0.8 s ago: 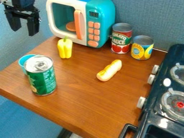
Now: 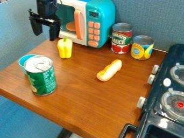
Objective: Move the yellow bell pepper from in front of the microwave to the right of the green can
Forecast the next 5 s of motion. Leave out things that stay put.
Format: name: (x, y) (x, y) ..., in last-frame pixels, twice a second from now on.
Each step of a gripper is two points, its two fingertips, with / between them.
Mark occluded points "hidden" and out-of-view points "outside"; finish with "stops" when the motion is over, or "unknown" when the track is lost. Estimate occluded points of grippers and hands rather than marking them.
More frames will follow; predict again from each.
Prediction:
yellow bell pepper: (65, 48) (65, 48) (65, 48) (65, 48) (65, 48) (65, 48) (66, 48) (62, 45) (60, 37) (64, 53) (69, 67)
black robot gripper: (39, 34)/(53, 40) (46, 33)/(60, 38) (49, 34)/(63, 39) (53, 35)/(67, 40) (57, 37)/(69, 42) (59, 39)/(69, 44) (62, 41)/(68, 44) (59, 37)/(62, 39) (56, 27)/(60, 28) (60, 43)/(63, 45) (65, 58)/(69, 60)

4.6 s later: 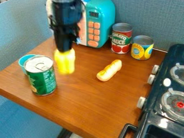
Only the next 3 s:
yellow bell pepper: (65, 60) (69, 69) (74, 78) (78, 87) (79, 89) stops
black robot gripper: (62, 50)/(65, 52) (66, 59)/(70, 62) (70, 69)/(75, 72) (74, 78)/(80, 83) (62, 60)/(73, 69) (33, 37)/(46, 43) (16, 22)/(29, 27)

